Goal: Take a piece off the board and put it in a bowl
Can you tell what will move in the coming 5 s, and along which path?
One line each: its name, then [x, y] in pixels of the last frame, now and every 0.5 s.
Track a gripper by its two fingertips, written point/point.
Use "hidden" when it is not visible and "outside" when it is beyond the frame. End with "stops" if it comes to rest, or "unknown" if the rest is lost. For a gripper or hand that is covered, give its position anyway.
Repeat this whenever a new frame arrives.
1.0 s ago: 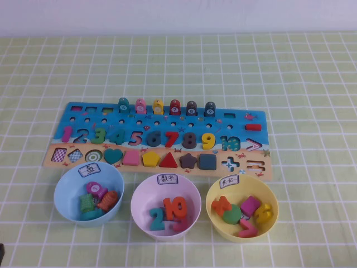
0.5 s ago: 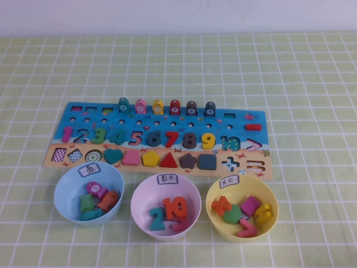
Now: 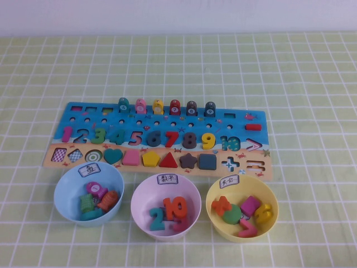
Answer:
magenta number 1 piece: [67, 134] [67, 134] [67, 134] [67, 134] [67, 134] [67, 134] [67, 134] [67, 134] [67, 134] [66, 131] [64, 126]
robot's left gripper: outside outside outside [13, 125]/[13, 125] [58, 122]/[58, 122] [61, 125]/[73, 129] [59, 130]/[73, 133] [59, 135]/[73, 138] [64, 136]/[67, 136] [63, 129]/[66, 130] [62, 128]/[65, 128]

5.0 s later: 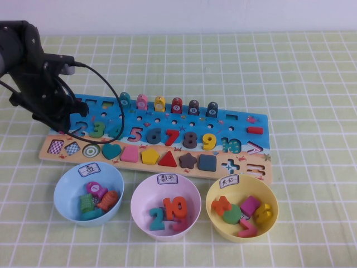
magenta number 1 piece: [64, 126] [73, 119] [73, 120] [71, 99] hidden [167, 188] [162, 196] stops
robot's left gripper: [62, 128]/[65, 128] [70, 125]/[73, 125] [70, 125]/[73, 125] [67, 101]/[71, 103] [161, 171]/[164, 174] [169, 193]/[172, 196] [162, 177]/[179, 190] [133, 139]/[133, 139] [77, 204]/[78, 204] [71, 206]/[71, 206] [40, 210]/[40, 210]

